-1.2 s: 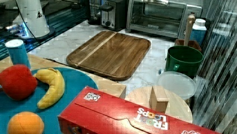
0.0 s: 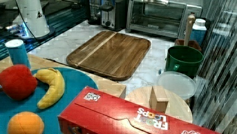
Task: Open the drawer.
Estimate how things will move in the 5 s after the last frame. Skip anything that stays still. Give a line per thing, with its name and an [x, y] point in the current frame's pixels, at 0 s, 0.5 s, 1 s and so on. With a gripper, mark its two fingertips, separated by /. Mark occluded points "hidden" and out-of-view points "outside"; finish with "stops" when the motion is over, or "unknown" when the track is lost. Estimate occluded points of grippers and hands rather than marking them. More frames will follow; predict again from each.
wooden drawer with black handle: [64, 89] [64, 89] [64, 89] [64, 89] [64, 89] [64, 89] [64, 89] [64, 89] [64, 89] [68, 85] [76, 77]
black robot gripper: outside outside [87, 37]/[102, 27] [83, 43]/[99, 33] [78, 55]/[94, 44] [71, 63]/[88, 52] [68, 69]/[85, 58] [72, 73]/[90, 62] [73, 74]/[91, 63] [80, 71]/[98, 62] [92, 67]/[109, 59]

